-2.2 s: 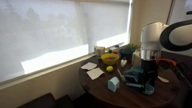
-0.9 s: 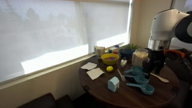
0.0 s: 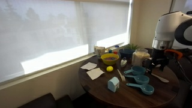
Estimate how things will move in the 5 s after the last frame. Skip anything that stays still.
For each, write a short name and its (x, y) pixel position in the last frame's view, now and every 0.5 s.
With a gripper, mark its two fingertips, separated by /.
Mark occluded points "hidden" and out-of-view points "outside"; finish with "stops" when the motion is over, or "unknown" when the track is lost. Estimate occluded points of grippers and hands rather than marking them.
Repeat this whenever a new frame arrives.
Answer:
wooden spoon: (159, 78) (159, 78) (159, 78) (159, 78) (159, 78) (159, 78) (159, 78) (161, 77) (169, 72) (173, 69) (169, 58)
gripper: (160, 71)/(150, 73) (163, 68)/(152, 72) (163, 71)/(153, 75) (157, 71)/(148, 73) (155, 72)/(148, 74) (155, 72)/(149, 74) (155, 73)/(151, 75) (155, 74)/(154, 74) (164, 68)/(162, 69) (166, 66)/(165, 66) (165, 55)/(163, 55)

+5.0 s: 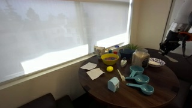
wooden spoon: (169, 58) (166, 50) (159, 47) (152, 45) (145, 43) (142, 45) (141, 47) (140, 49) (141, 49) (142, 49) (143, 49)
gripper: (165, 55)/(163, 55) (162, 47)/(160, 47) (160, 45)/(158, 45) (151, 38)/(150, 38) (143, 39)/(142, 39) (142, 42)/(140, 42) (140, 44)/(139, 44) (140, 46)/(139, 46) (140, 46)/(139, 46) (142, 47)/(140, 47) (143, 48)/(142, 47)

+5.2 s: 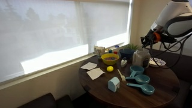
wooden spoon: (143, 49) (144, 49) (145, 49) (145, 49) (145, 48) (144, 45) (145, 43) (145, 44) (144, 45) (143, 48) (139, 53)
gripper: (144, 48)/(143, 47) (145, 48)/(143, 47) (145, 48)/(143, 47) (145, 48)/(143, 47) (145, 45)/(143, 45) (145, 43)/(144, 43) (145, 41)/(144, 41) (144, 43)/(143, 42) (144, 43)/(142, 43) (143, 45)/(142, 44) (140, 49)/(139, 49)

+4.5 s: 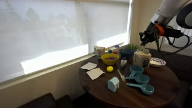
wooden spoon: (143, 48) (139, 53) (136, 56) (135, 58) (134, 59) (134, 58) (135, 57) (135, 55) (135, 54) (134, 51) (134, 48)
gripper: (143, 45)/(141, 45) (140, 49)/(138, 49) (136, 51)/(134, 52) (133, 52)/(132, 53) (131, 53)/(130, 54) (132, 53)/(131, 53) (133, 50)/(131, 50) (135, 48)/(133, 48) (135, 47)/(133, 48) (134, 45)/(133, 46) (135, 42)/(133, 42)

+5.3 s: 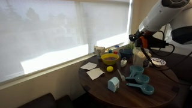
wooden spoon: (134, 47) (135, 46) (136, 43) (136, 42) (139, 43) (142, 46) (142, 50) (141, 51) (141, 51) (141, 49) (142, 46)
gripper: (135, 42)/(133, 42) (135, 41)/(133, 41) (136, 38)/(135, 38) (136, 38)/(135, 38) (139, 37)/(137, 37) (143, 40)/(141, 41) (142, 44)/(141, 45) (142, 46)/(140, 46) (142, 47)/(141, 47) (142, 45)/(141, 45) (143, 42)/(141, 42)

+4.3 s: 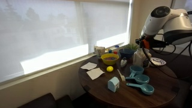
wooden spoon: (141, 50) (141, 47) (142, 44) (141, 43) (140, 42) (139, 42) (138, 49) (136, 58) (137, 61) (138, 64) (139, 67)
gripper: (142, 46)/(141, 46) (143, 44)/(141, 44) (143, 41)/(141, 40) (141, 37)/(140, 37) (140, 38)/(138, 38) (140, 38)/(138, 38) (136, 44)/(134, 44) (134, 54)/(132, 54) (134, 57)/(133, 58) (135, 59)/(133, 59) (135, 60)/(133, 61)

